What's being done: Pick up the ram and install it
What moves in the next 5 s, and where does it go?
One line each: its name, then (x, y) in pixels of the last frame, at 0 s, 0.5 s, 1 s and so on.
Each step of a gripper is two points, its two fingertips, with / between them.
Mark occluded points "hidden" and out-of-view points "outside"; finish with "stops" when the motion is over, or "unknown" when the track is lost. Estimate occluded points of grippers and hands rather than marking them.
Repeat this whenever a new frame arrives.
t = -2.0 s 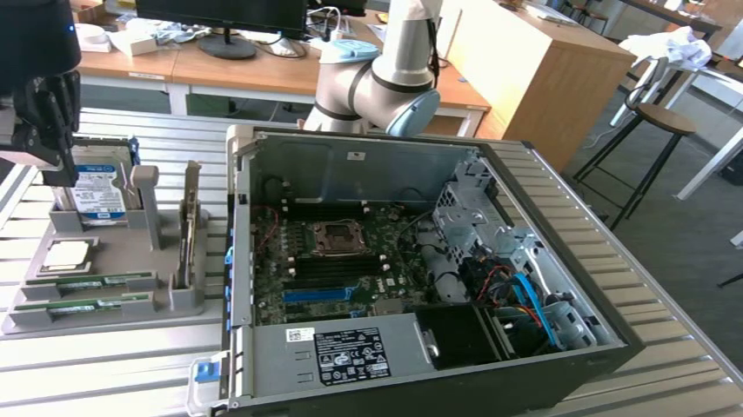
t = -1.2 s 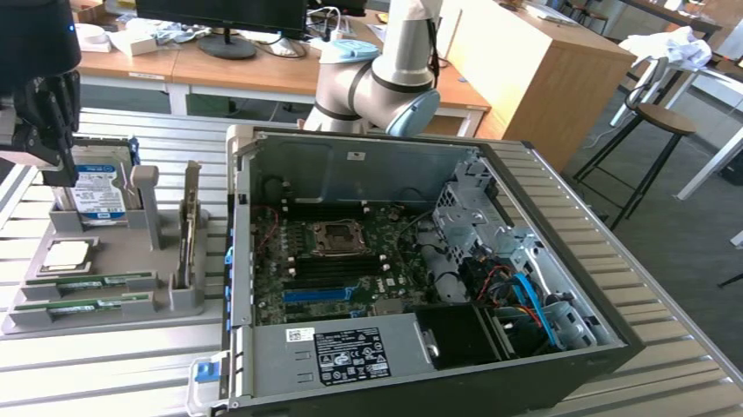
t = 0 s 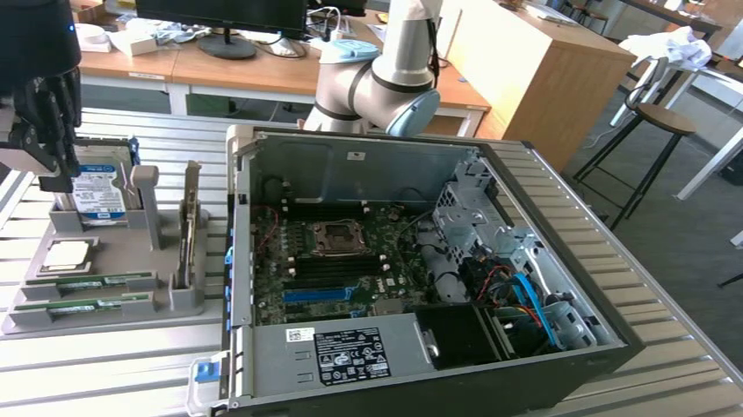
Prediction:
gripper: (66, 176)/(59, 189) (66, 176)/(59, 189) (68, 180)/(61, 194) (70, 187)/(64, 200) (73, 193)/(66, 206) (75, 199)/(69, 213) (77, 205)/(71, 219) (79, 211)/(73, 225) (81, 216)/(75, 229) (83, 220)/(77, 234) (85, 226)/(79, 239)

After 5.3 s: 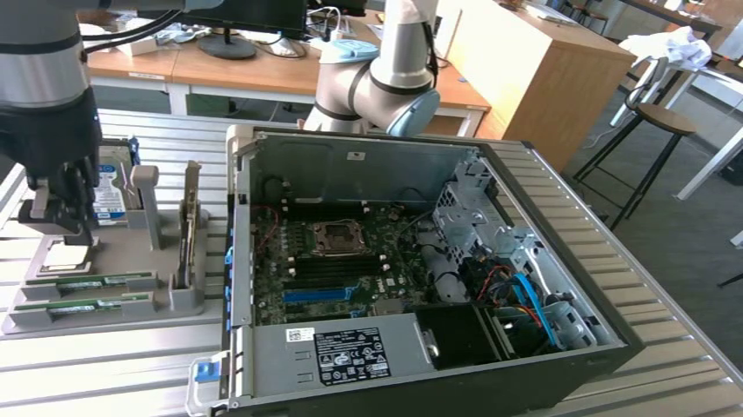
gripper: (86, 229)/(81, 243) (88, 235)/(83, 248) (90, 239)/(85, 253) (91, 243)/(86, 257) (93, 247)/(88, 261) (94, 251)/(89, 265) (96, 254)/(91, 267) (96, 255)/(91, 268) (95, 257)/(90, 271) (93, 261)/(88, 275) (92, 266)/(87, 280)

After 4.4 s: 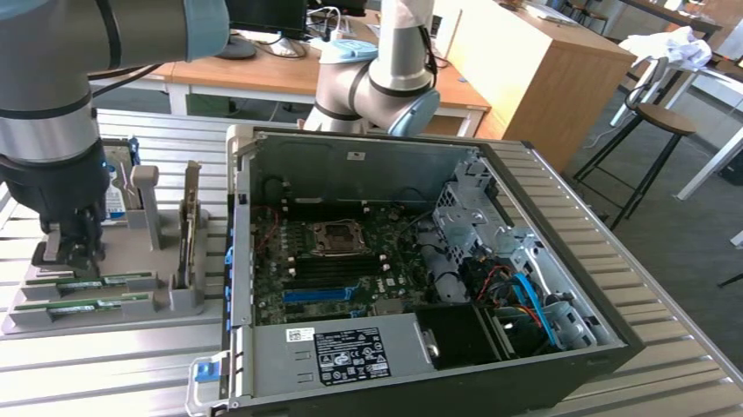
gripper: (93, 261)/(89, 275) (92, 265)/(87, 279) (91, 268)/(86, 282) (91, 268)/(86, 282) (92, 271)/(87, 286) (94, 274)/(89, 289) (94, 275)/(89, 289) (94, 277)/(90, 291) stops

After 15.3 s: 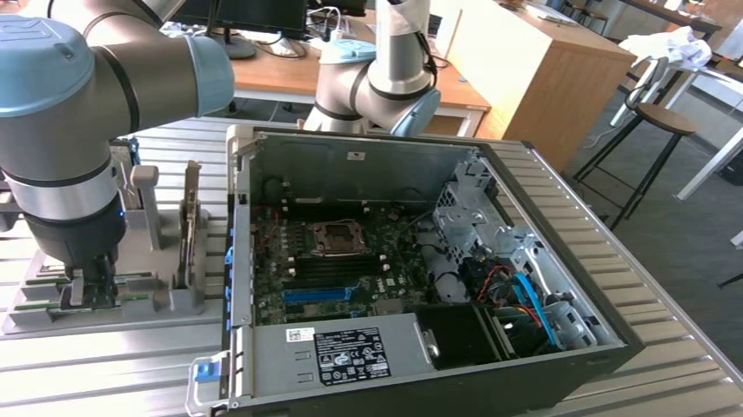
green RAM stick: (82, 307) (82, 307) (82, 307) (82, 306) (82, 305) (81, 303) (79, 299) (77, 293) (74, 288) (71, 281) (68, 273)
gripper: (107, 297)/(105, 306) (106, 300)/(106, 303) (106, 301)/(106, 302) (106, 301)/(106, 302) (106, 300)/(106, 301) (105, 298)/(105, 299) (104, 294)/(103, 295) (102, 289)/(102, 290) (99, 283)/(99, 284) (97, 277)/(97, 278) (94, 269)/(94, 270)

